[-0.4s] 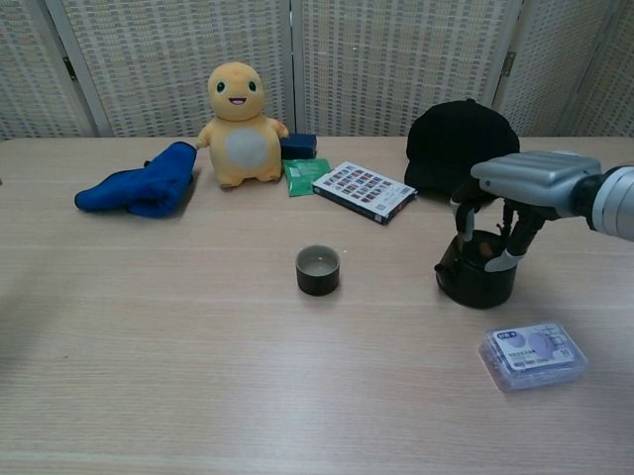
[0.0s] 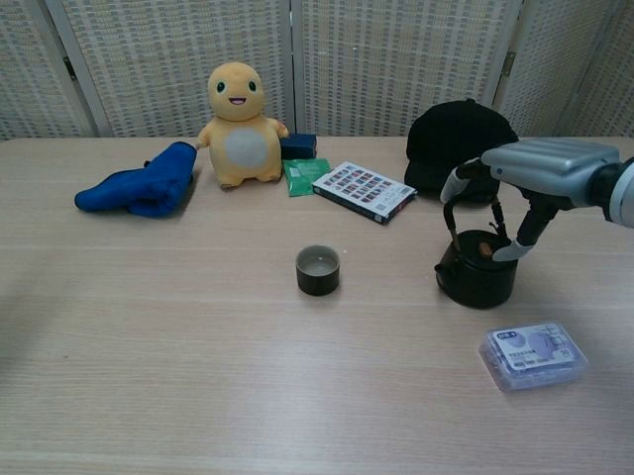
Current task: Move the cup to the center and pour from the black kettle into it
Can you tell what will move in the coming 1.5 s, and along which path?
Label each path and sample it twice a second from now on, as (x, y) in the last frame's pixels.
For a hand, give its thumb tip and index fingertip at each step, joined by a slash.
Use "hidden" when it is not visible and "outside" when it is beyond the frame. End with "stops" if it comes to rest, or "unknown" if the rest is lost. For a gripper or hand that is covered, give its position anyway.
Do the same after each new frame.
right robot hand: (494, 257)/(443, 200) (536, 240)/(473, 147) (599, 229)/(534, 115) outside

